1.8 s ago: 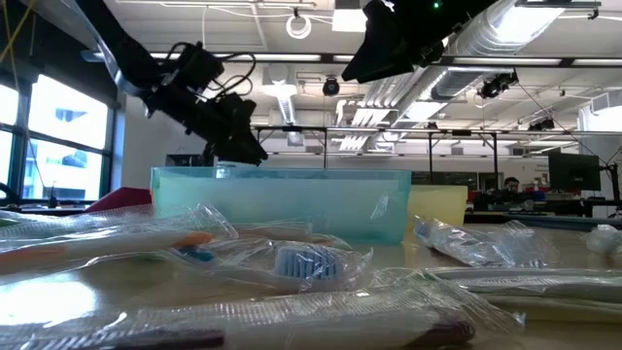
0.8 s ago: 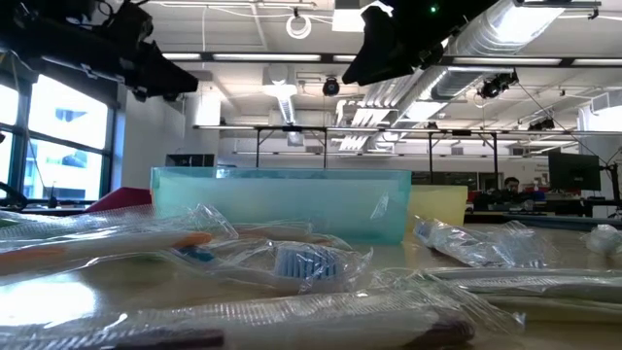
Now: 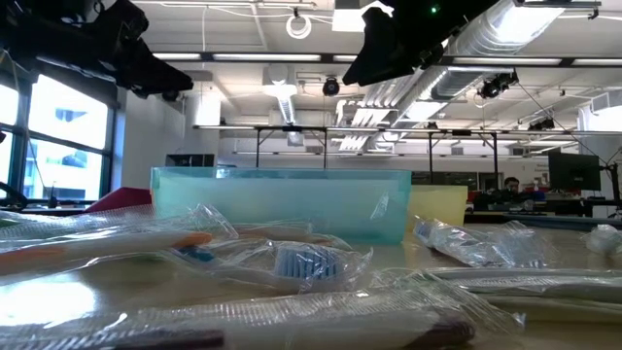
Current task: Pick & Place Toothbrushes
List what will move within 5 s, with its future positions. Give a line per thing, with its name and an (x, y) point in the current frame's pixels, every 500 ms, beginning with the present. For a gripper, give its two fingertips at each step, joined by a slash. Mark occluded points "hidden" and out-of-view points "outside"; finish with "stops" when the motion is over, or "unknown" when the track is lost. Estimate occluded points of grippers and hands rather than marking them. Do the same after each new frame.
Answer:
green toothbrush in clear wrapper: (604, 239) (604, 239) (604, 239) (604, 239) (604, 239) (604, 239) (606, 239) (611, 238) (602, 236) (593, 235) (556, 210)
robot's right gripper: (346, 81)/(360, 83) (345, 79)/(360, 82) (345, 80)/(359, 82) (344, 66)/(360, 73) (406, 100)/(430, 112) (511, 156)/(548, 154) (577, 222)/outside (600, 248)/outside (599, 249)/outside (596, 249)/(599, 248) (584, 241)/(587, 241)

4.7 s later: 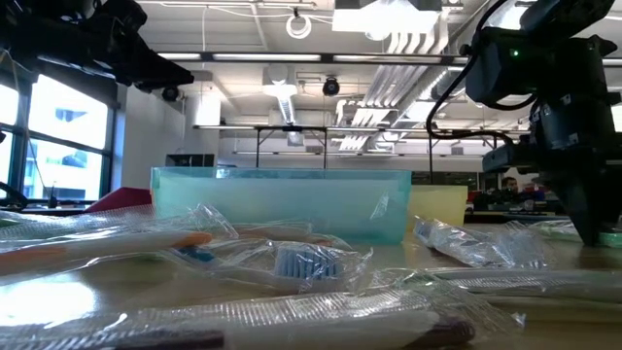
green toothbrush in clear wrapper: (591, 234) (532, 193) (473, 152) (420, 114) (389, 87) (358, 60) (331, 48) (329, 50) (326, 58) (310, 68) (280, 69)
robot's left gripper: (193, 78)/(190, 74) (193, 78)/(190, 74) (193, 78)/(190, 74) (194, 77)/(191, 73) (197, 62)/(194, 55) (197, 56)/(196, 47) (210, 69)/(209, 59) (234, 86)/(233, 78) (261, 98)/(258, 90) (269, 88)/(264, 81) (269, 89)/(265, 81)
robot's right gripper: (594, 248)/(597, 248) (560, 223)/(563, 223) (470, 157)/(472, 158) (405, 101)/(406, 103) (386, 56)/(387, 57) (355, 51)/(355, 52) (330, 36)/(330, 37) (329, 37)/(330, 38) (327, 37)/(328, 38) (307, 50)/(308, 51) (277, 49)/(277, 50)

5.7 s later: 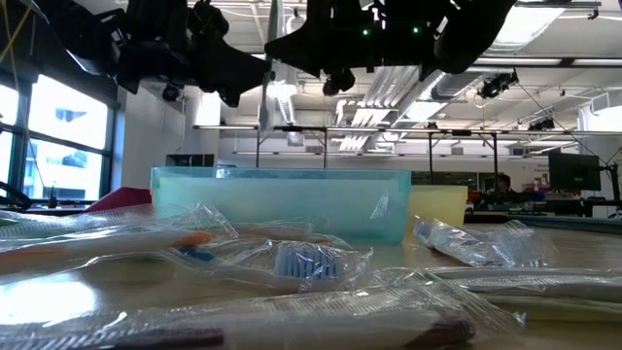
green toothbrush in clear wrapper: (269, 64) (270, 65) (270, 66) (270, 66) (271, 67) (271, 69) (265, 88) (247, 122) (227, 145) hidden hidden
robot's left gripper: (274, 74)/(269, 65) (275, 78)/(271, 70) (274, 77)/(271, 71) (274, 77)/(273, 75) (274, 78)/(274, 77) (274, 79)/(274, 78) (273, 98)/(273, 97) (248, 137)/(249, 136) (224, 148)/(226, 147) (219, 184)/(221, 183) (215, 200)/(218, 199)
robot's right gripper: (270, 48)/(271, 48) (270, 48)/(270, 49) (270, 48)/(270, 48) (269, 48)/(270, 49) (269, 47)/(271, 50) (264, 46)/(274, 60) (304, 48)/(313, 60) (327, 59)/(333, 67) (331, 67)/(335, 74) (338, 80)/(341, 85) (338, 80)/(342, 86)

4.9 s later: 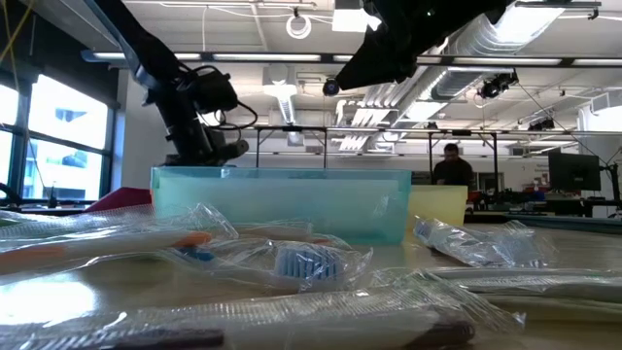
robot's left gripper: (215, 199)/(218, 198) (216, 198)/(225, 196) (237, 180)/(245, 177) (238, 179)/(246, 176) (253, 168)/(260, 167) (244, 128)/(250, 126) (230, 99)/(234, 96) (205, 108)/(208, 105) (194, 105)/(197, 101) stops
robot's right gripper: (338, 80)/(342, 86) (338, 80)/(342, 86) (338, 80)/(342, 86) (336, 77)/(340, 83) (338, 78)/(342, 84) (355, 74)/(359, 79) (406, 52)/(409, 60) (437, 66)/(440, 74) (446, 70)/(449, 79) (446, 70)/(448, 79) (445, 52)/(447, 64)

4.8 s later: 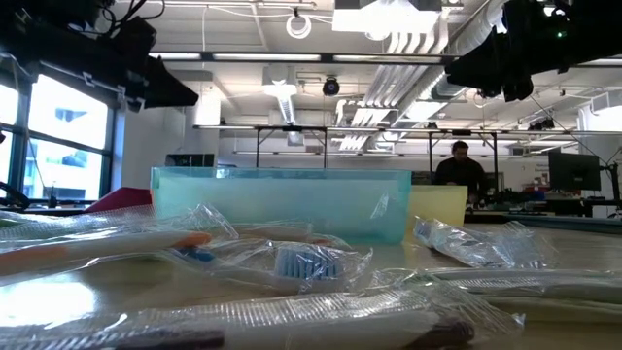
blue toothbrush in clear wrapper: (498, 240) (498, 240) (498, 240) (498, 240) (498, 240) (510, 242) (542, 245) (558, 242) (552, 240) stops
robot's left gripper: (196, 100)/(198, 97) (196, 100)/(198, 97) (195, 102)/(197, 99) (195, 102)/(197, 99) (194, 106)/(196, 103) (191, 112)/(193, 109) stops
robot's right gripper: (446, 70)/(448, 78) (433, 37)/(435, 50) (406, 67)/(414, 77) (409, 99)/(415, 108) (459, 142)/(459, 142) (458, 220)/(458, 220) (514, 249)/(514, 249) (549, 247)/(549, 246) (521, 222)/(521, 222) (550, 175)/(551, 175) (528, 174)/(528, 174)

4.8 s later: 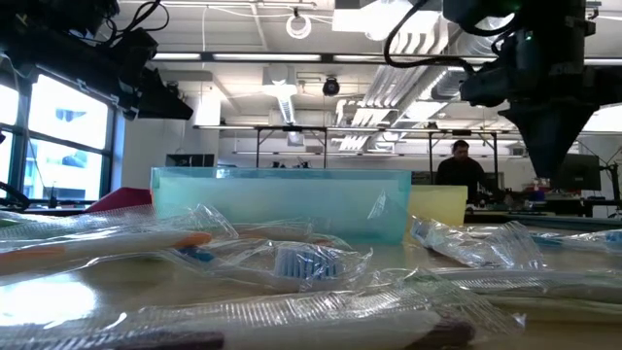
blue toothbrush in clear wrapper: (552, 240) (552, 240) (552, 240) (552, 240) (553, 240) (556, 240) (551, 231) (516, 184) (473, 132) (412, 80) (374, 72)
robot's right gripper: (545, 176)/(545, 176) (520, 174)/(521, 174) (503, 186)/(517, 187) (523, 233)/(538, 235) (525, 244)/(539, 247) (531, 246)/(532, 246) (531, 245)/(532, 246) (506, 205)/(507, 206) (444, 126)/(444, 126) (391, 67)/(392, 67) (363, 53)/(363, 53)

